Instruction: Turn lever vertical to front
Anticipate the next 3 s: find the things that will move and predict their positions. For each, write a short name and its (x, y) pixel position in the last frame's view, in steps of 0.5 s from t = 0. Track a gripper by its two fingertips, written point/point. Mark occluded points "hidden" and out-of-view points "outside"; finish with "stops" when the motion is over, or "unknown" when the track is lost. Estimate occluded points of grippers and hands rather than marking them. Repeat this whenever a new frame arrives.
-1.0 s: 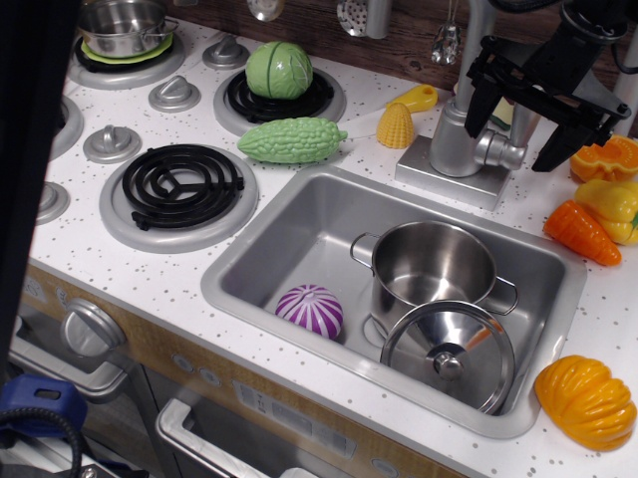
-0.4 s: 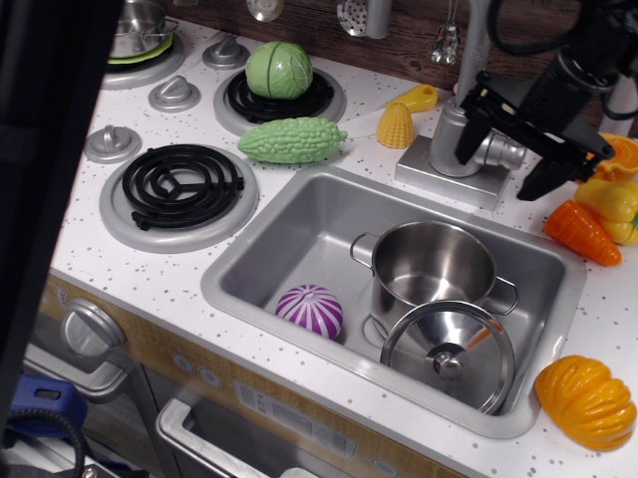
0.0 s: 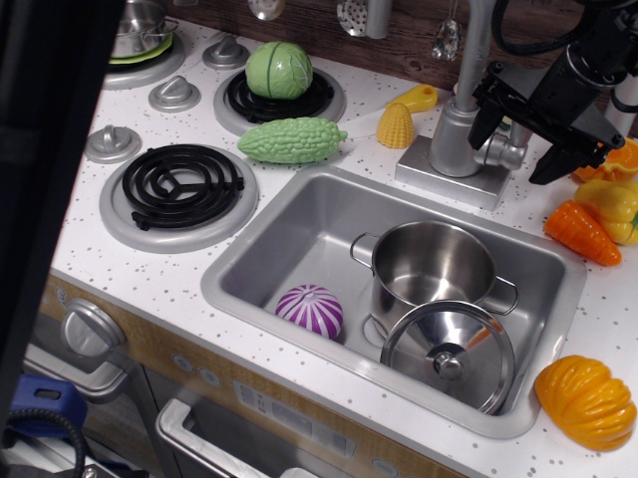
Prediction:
gray faucet lever: (521, 128) (521, 128) (521, 128) (519, 133) (514, 151) (510, 164) (506, 176)
black gripper: (475, 148)/(533, 182) (483, 120)/(536, 148) (496, 110)/(539, 133) (500, 124)/(537, 138) (496, 150)/(527, 162) (488, 179)/(518, 190) (480, 207)/(508, 217)

